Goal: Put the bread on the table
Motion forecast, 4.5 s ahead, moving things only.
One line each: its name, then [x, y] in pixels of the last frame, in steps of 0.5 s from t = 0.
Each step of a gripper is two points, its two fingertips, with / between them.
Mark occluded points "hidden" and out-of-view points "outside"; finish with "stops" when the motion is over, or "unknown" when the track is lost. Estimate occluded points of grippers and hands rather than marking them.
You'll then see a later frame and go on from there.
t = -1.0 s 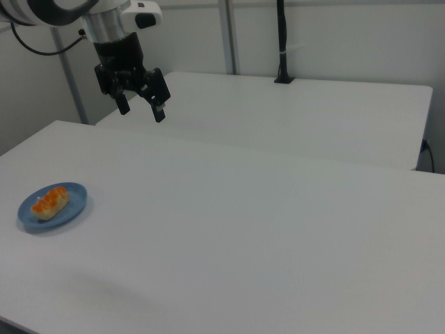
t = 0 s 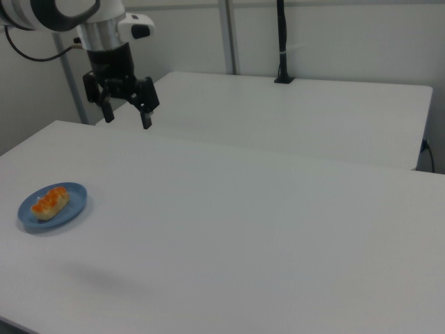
orange-topped bread: [51, 203] [51, 203] [51, 203] [51, 202] [53, 198] [71, 194] [118, 191] [164, 187] [175, 187] [177, 188]
gripper: [147, 126]/[113, 121] [102, 139]/[75, 130] [62, 170]/[41, 162] [51, 190]/[31, 184] [60, 201]/[46, 197] [73, 184]/[63, 180] [149, 158]/[138, 155] [182, 176]/[170, 174] [187, 181]/[169, 177] [185, 143]/[162, 137]

